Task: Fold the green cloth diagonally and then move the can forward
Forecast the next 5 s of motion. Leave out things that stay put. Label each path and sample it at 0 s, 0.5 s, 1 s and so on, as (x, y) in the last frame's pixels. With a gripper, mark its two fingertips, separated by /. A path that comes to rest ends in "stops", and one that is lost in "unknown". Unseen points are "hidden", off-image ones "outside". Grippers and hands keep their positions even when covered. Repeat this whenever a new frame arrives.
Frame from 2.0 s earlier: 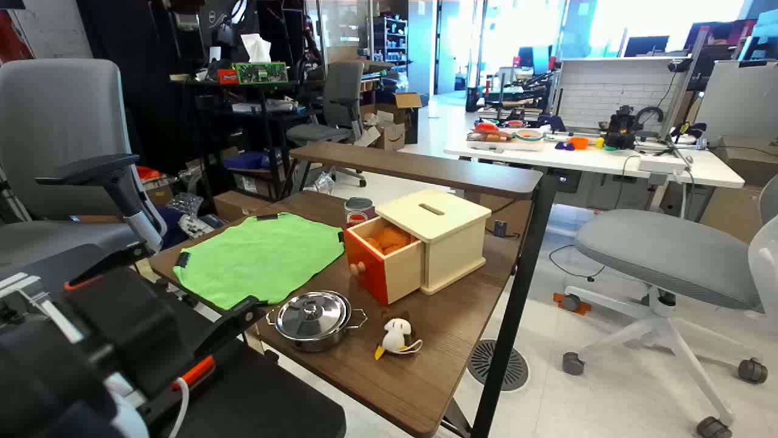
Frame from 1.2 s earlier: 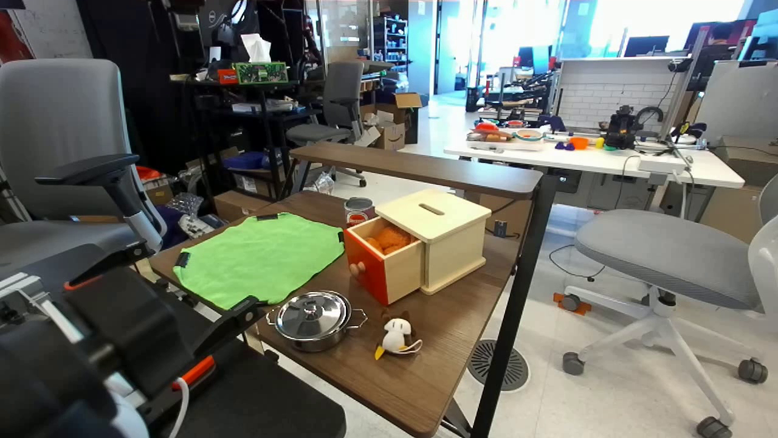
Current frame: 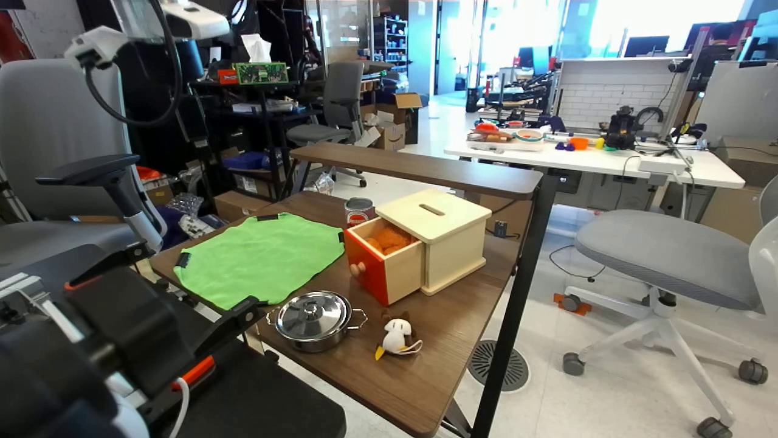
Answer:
gripper: (207, 157)/(199, 139) (211, 168)/(204, 149) (220, 183)/(214, 165) (240, 193)/(235, 176) (253, 208)/(250, 192) (255, 217)/(252, 201) (262, 219)/(259, 205) (267, 222)/(266, 217) (267, 217)/(266, 217) (260, 205)/(260, 205) (252, 212)/(252, 212)

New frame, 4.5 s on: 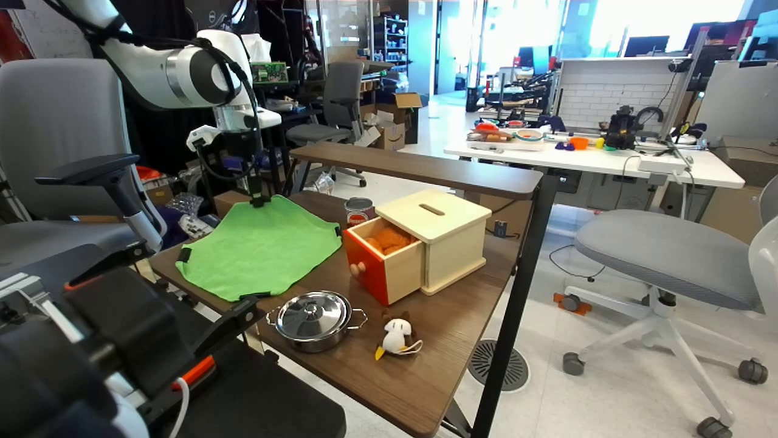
small can with red label: (359, 215) (359, 215) (359, 215) (359, 215) (359, 215) (359, 215) (359, 215) (359, 215) (358, 215) (357, 215) (336, 205)
gripper: (260, 205)/(260, 205) (253, 211)/(253, 210) (241, 235)/(241, 234) (240, 247)/(241, 239) (260, 224)/(258, 213) (331, 189)/(317, 185) (346, 193)/(330, 188) (358, 202)/(341, 194) (366, 210)/(349, 200) (365, 211)/(351, 203) (350, 204)/(335, 197)

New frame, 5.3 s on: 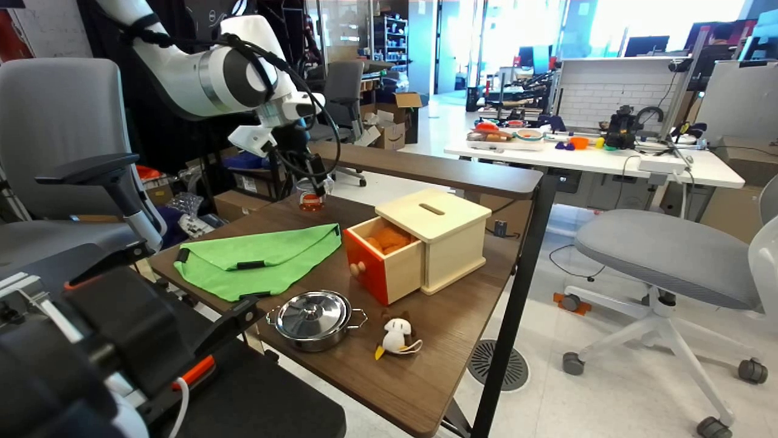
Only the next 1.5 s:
small can with red label: (311, 195) (260, 202) (244, 213) (248, 217)
gripper: (321, 195)/(305, 189) (271, 200)/(254, 195) (255, 212)/(237, 207) (260, 213)/(237, 207)

